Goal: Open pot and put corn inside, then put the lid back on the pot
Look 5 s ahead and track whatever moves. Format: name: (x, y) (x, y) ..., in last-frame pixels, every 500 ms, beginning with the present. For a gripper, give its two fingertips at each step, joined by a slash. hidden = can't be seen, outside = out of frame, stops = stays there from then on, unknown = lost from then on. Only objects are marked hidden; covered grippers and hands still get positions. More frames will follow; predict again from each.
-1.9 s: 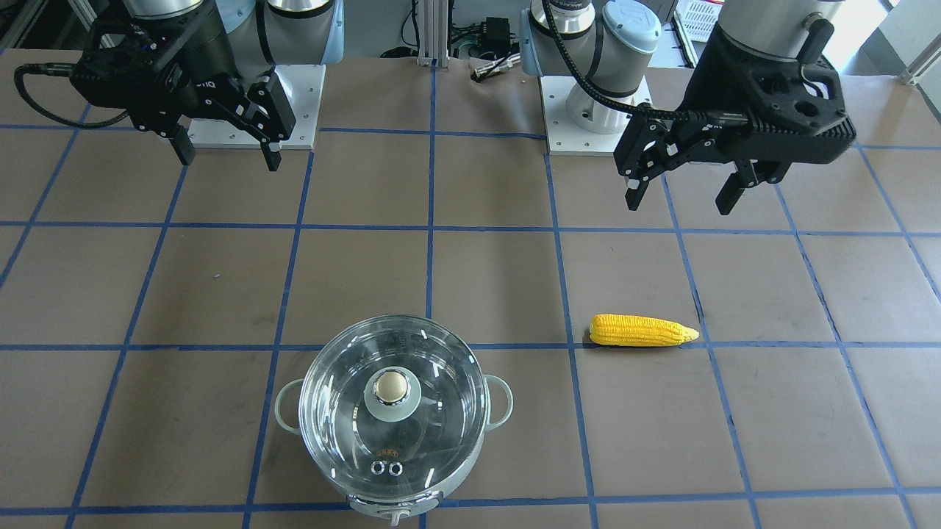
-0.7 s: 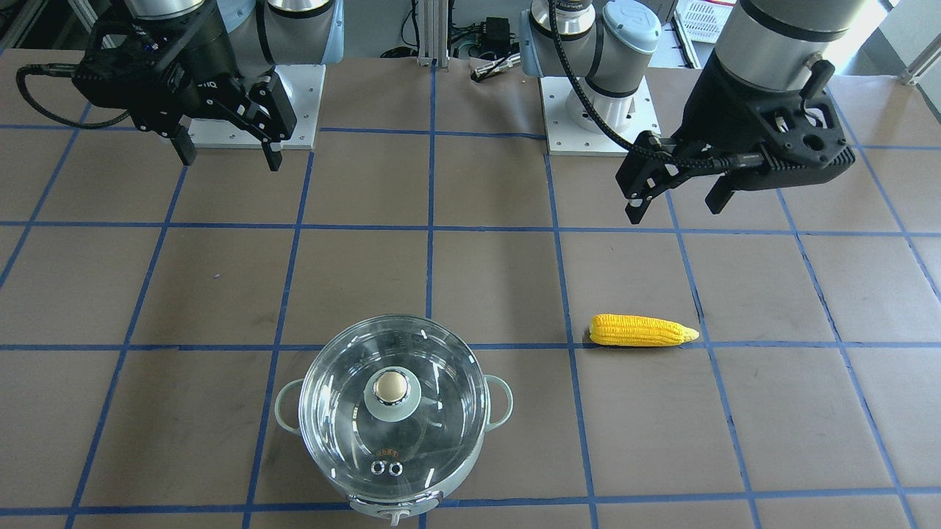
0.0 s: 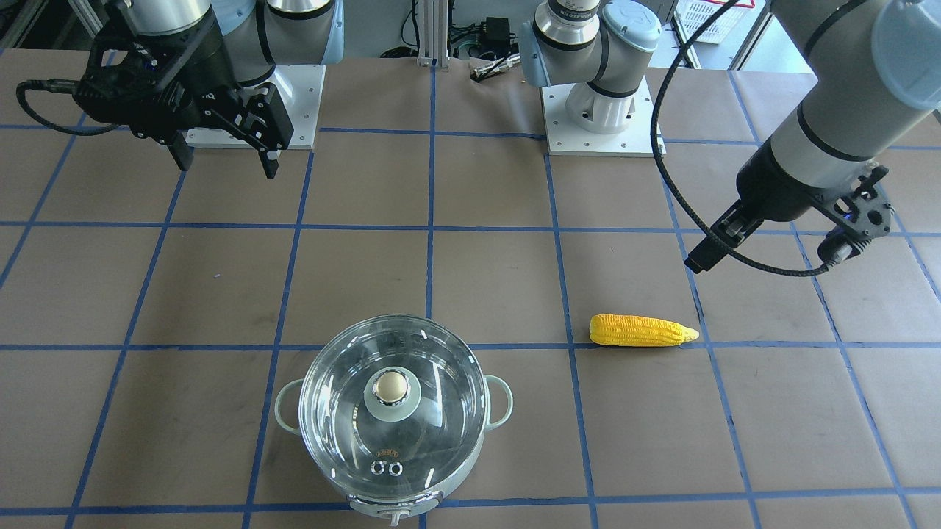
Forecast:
glass pot lid: (394, 406) (394, 406) (394, 406) (394, 406) (394, 406) (394, 406) (394, 406) (394, 406) (359, 360) (308, 295) (257, 230)
robot's left gripper: (730, 228)/(693, 267) (727, 260)/(714, 311) (715, 268)/(714, 324) (696, 278)/(696, 333) (685, 278)/(687, 332) (676, 283)/(679, 337) (663, 282)/(666, 334) (653, 280)/(656, 332) (651, 293)/(656, 344) (648, 299)/(654, 349) (643, 305)/(648, 354)
robot's right gripper: (272, 180)/(193, 172) (296, 270)/(212, 263) (386, 357)/(309, 349) (426, 385)/(356, 378) (427, 398)/(358, 390) (423, 403)/(356, 395) (417, 404)/(363, 398) (410, 404)/(373, 400) (408, 396)/(369, 393) (337, 312)/(294, 310) (266, 210)/(222, 208)

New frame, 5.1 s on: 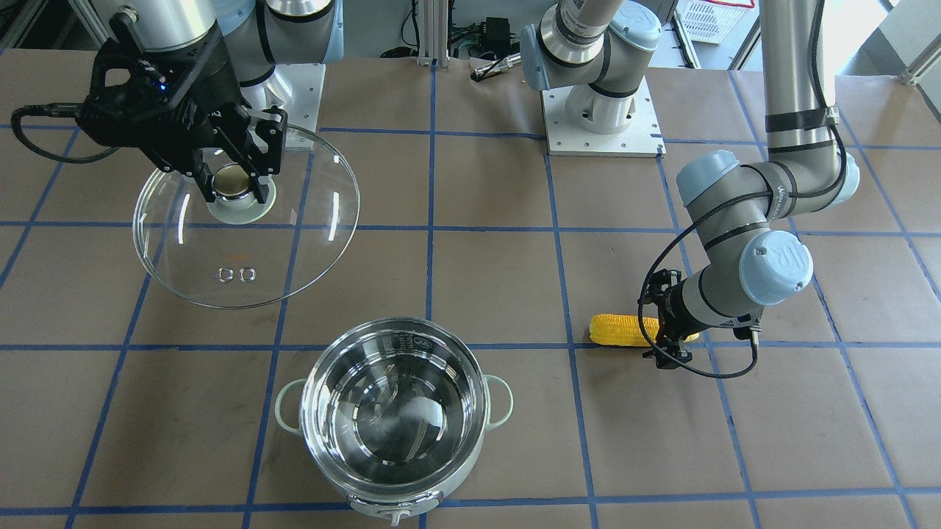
glass pot lid: (246, 216) (244, 209) (242, 202) (241, 195) stops
yellow corn cob: (643, 331) (646, 330) (649, 329) (651, 331) (641, 370) (577, 391) (480, 400) (426, 403) (414, 403) stops
robot's left gripper: (642, 305)/(648, 354) (640, 306)/(646, 354) (639, 320)/(642, 344) (649, 323)/(652, 341) (657, 360)/(662, 381) (565, 388)/(567, 411) (475, 396)/(473, 418) (424, 397)/(421, 419) (411, 398)/(409, 419) stops
robot's right gripper: (262, 202)/(218, 201) (259, 192)/(214, 191) (256, 185)/(210, 184) (256, 180)/(211, 179) stops

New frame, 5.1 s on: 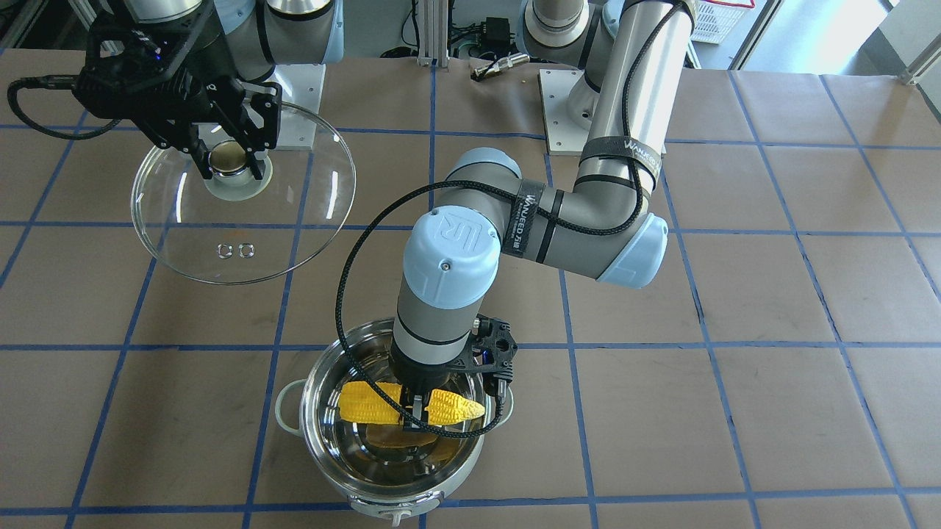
glass pot lid: (244, 193) (243, 193) (242, 195) (240, 199) (238, 203) (282, 252) (354, 329) (384, 368) (394, 389) (393, 395) (393, 401)
yellow corn cob: (409, 404) (401, 419) (396, 427) stops
robot's left gripper: (411, 397)/(409, 423) (413, 392)/(412, 428) (418, 377)/(415, 436) (434, 359)/(426, 422) (583, 366)/(595, 437) (703, 282)/(707, 347) (749, 163)/(715, 213) (752, 139)/(699, 178) (746, 158)/(674, 176) (745, 166)/(667, 174) (740, 178)/(662, 184)
robot's right gripper: (259, 178)/(215, 178) (258, 178)/(214, 177) (259, 178)/(214, 177) (257, 179)/(213, 178) (260, 184)/(214, 183) (258, 223)/(211, 222) (369, 326)/(327, 327) (414, 357)/(375, 358) (413, 380)/(375, 380) (407, 391)/(368, 390) (407, 396)/(370, 395)

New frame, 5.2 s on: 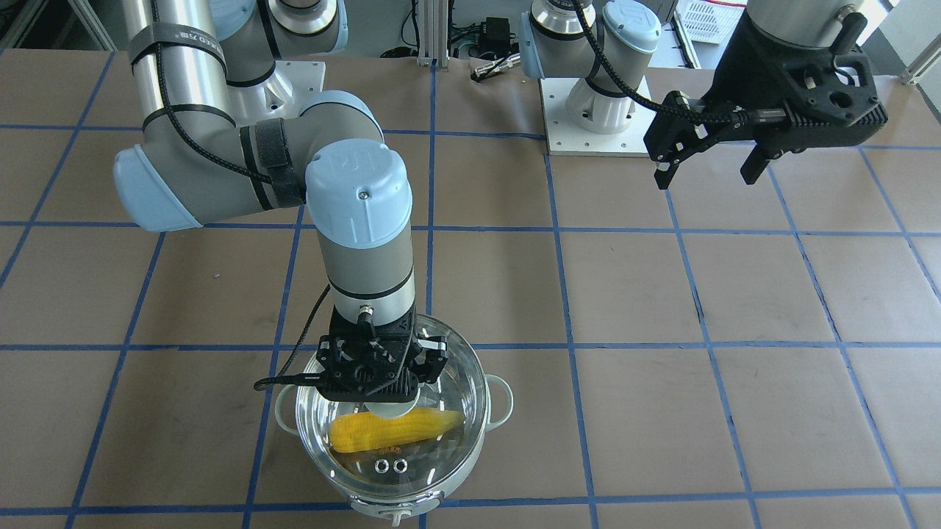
robot's left gripper: (741, 180)/(662, 185) (741, 184)/(662, 190) (736, 187)/(659, 193) (738, 189)/(660, 195) (722, 204)/(647, 209) (711, 201)/(637, 204) (709, 202)/(638, 211) stops
robot's right gripper: (408, 398)/(370, 397) (410, 402)/(372, 401) (410, 403)/(373, 402) (410, 403)/(373, 402) (409, 403)/(372, 402) (409, 402)/(372, 401) (418, 408)/(363, 406) (423, 392)/(350, 391) (360, 287)/(285, 281) (274, 210)/(195, 200) (264, 194)/(184, 185)

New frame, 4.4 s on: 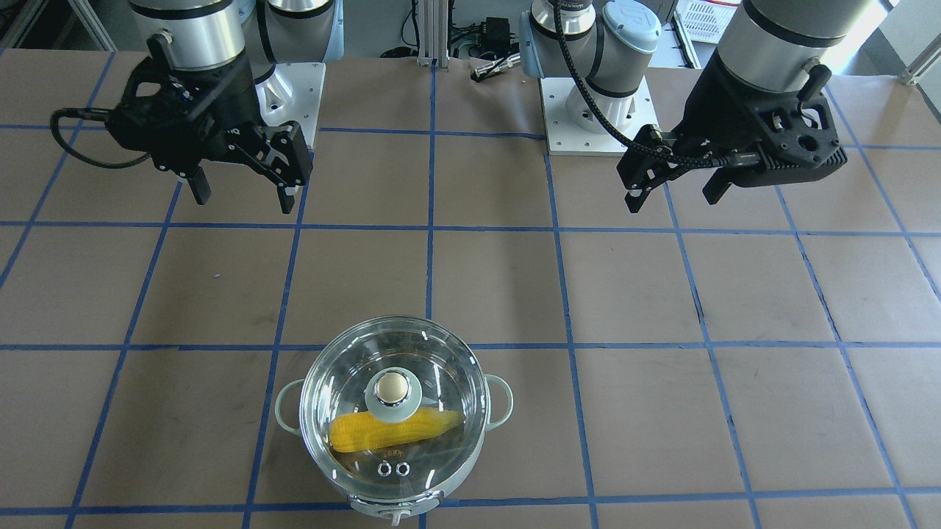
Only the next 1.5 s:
robot's right gripper: (291, 219)/(214, 209) (259, 195)/(178, 185) (276, 191)/(196, 184) (277, 181)/(199, 172)

